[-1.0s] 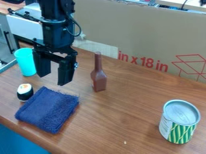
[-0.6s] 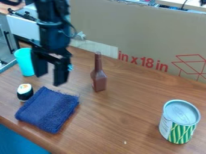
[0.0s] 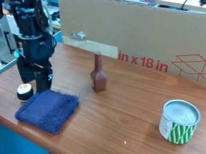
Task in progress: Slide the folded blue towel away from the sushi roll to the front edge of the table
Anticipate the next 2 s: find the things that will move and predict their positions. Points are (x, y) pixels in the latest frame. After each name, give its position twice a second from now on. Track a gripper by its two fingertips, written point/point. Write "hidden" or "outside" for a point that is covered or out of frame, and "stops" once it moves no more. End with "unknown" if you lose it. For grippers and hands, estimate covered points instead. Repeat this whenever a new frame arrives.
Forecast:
folded blue towel: (47, 110) (47, 110) (47, 110) (62, 125) (90, 142)
black robot gripper: (28, 81)/(43, 91) (34, 98)/(49, 109) (35, 106)/(50, 117) (49, 122)/(65, 133) (76, 138)/(96, 152)

